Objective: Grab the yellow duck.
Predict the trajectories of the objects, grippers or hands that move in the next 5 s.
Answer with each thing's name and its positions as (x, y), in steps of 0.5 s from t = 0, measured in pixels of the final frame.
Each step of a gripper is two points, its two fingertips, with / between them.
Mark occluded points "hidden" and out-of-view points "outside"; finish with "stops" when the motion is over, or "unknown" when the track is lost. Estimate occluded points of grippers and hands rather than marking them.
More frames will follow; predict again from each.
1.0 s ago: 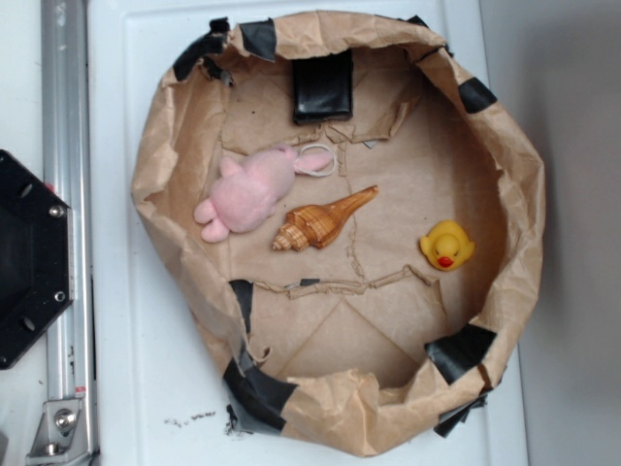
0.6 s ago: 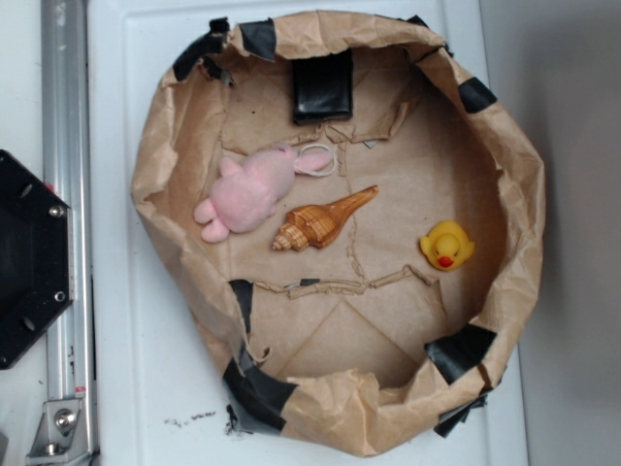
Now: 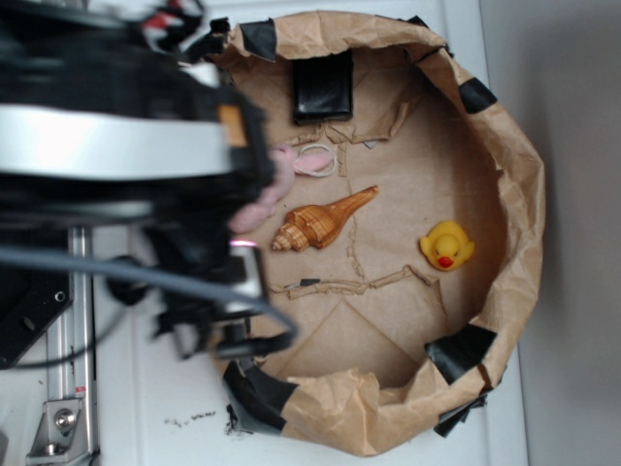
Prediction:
black robot gripper: (199, 102)/(199, 243) (259, 101)/(254, 236) (315, 97)/(310, 228) (400, 101)/(395, 224) (427, 116)/(422, 233) (435, 141)/(428, 249) (461, 160)/(446, 262) (457, 191)/(445, 267) (452, 221)/(444, 272) (427, 205)/(421, 249) (385, 169)/(381, 220)

